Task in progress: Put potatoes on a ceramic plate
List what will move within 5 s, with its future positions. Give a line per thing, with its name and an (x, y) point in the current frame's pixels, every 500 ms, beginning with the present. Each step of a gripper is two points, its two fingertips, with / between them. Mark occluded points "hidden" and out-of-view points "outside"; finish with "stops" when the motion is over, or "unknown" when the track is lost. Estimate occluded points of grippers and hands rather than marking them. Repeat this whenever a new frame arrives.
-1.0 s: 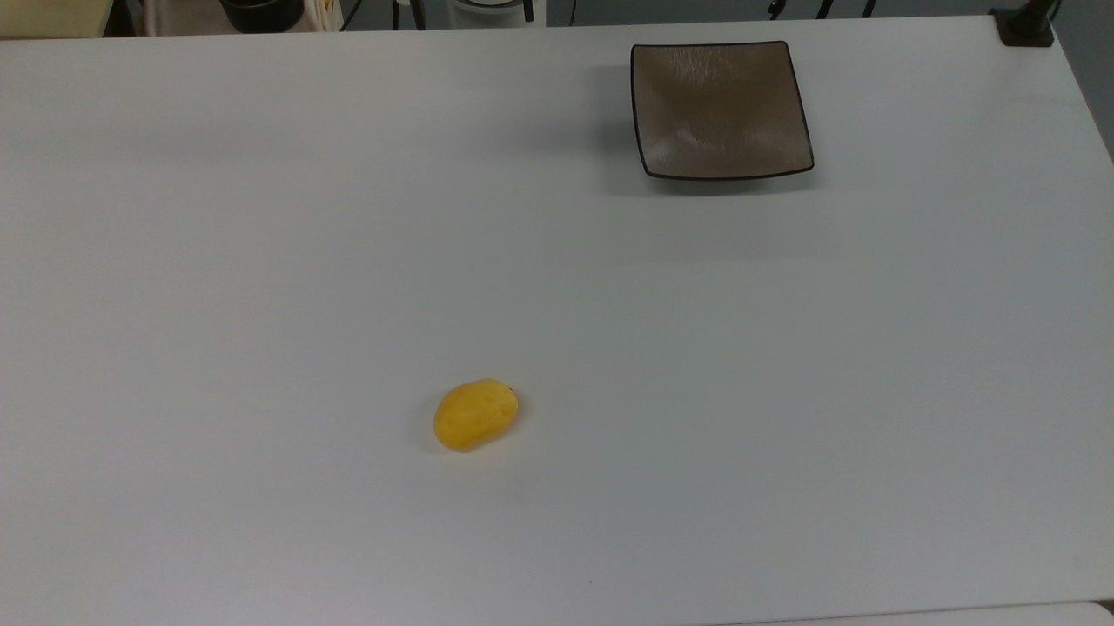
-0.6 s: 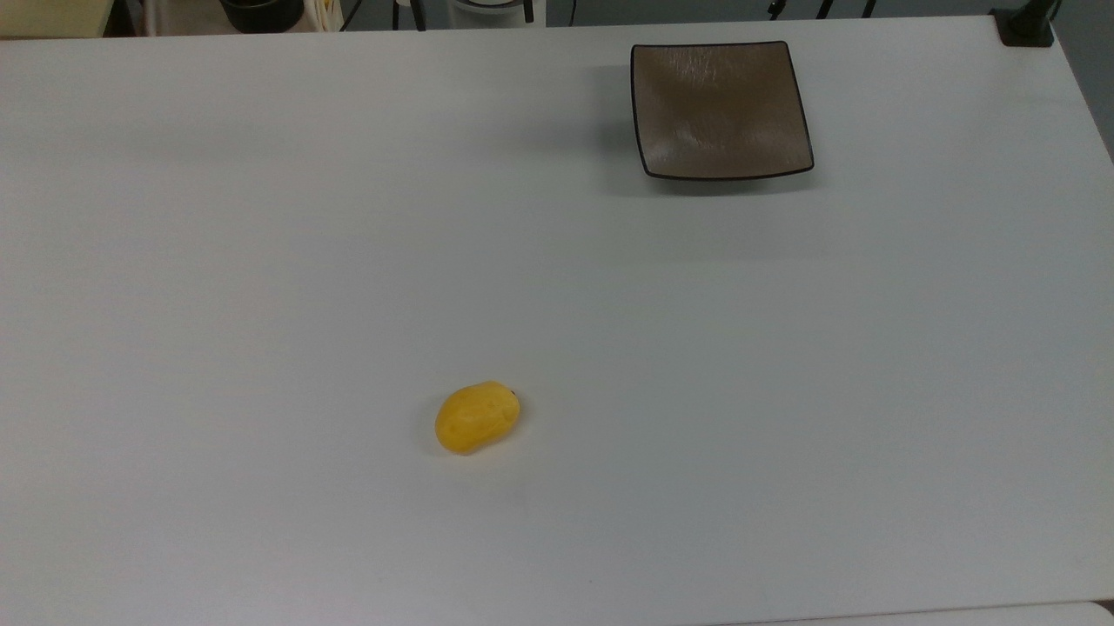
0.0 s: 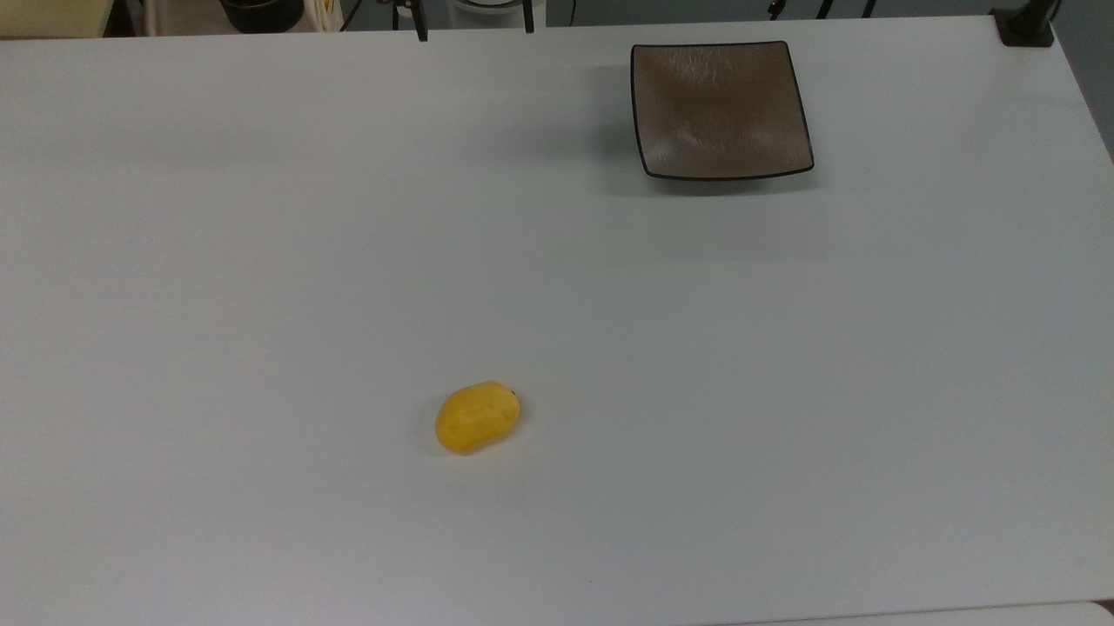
yellow potato: (479, 417) (479, 417) (479, 417) (479, 417) (479, 417) (477, 416) (477, 417) (480, 411) (461, 358) (447, 202) (470, 65)
black two-finger gripper: (423, 40)/(529, 31) (423, 87)/(527, 98) (412, 223)/(509, 254) (411, 329)/(502, 359) (409, 395)/(494, 424) (422, 411)/(503, 437) (431, 422)/(505, 446) (444, 429)/(495, 447) (421, 379)/(477, 400) (403, 225)/(463, 247) (432, 97)/(494, 110)

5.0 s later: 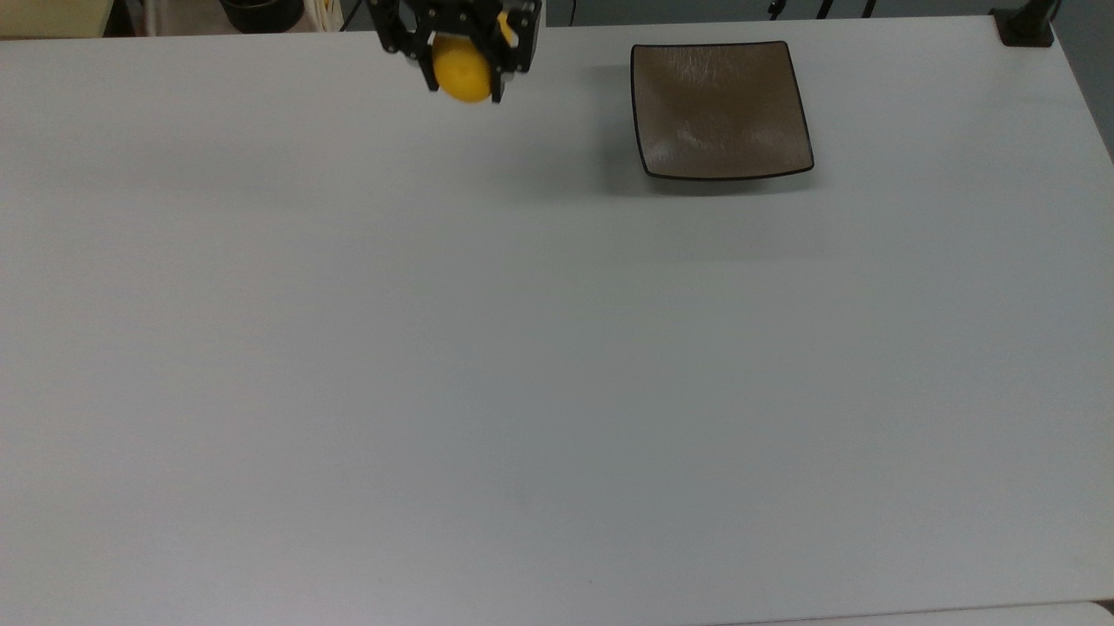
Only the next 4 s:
yellow potato: (472, 57) (563, 23) (668, 32) (721, 82) (725, 99) (728, 111) stops
black two-finger gripper: (433, 90)/(496, 103) (532, 54)/(592, 59) (636, 60)/(690, 61) (691, 108)/(741, 108) (689, 119)/(748, 119) (675, 98)/(758, 98) (677, 17)/(771, 17) outside (440, 30)/(550, 26)

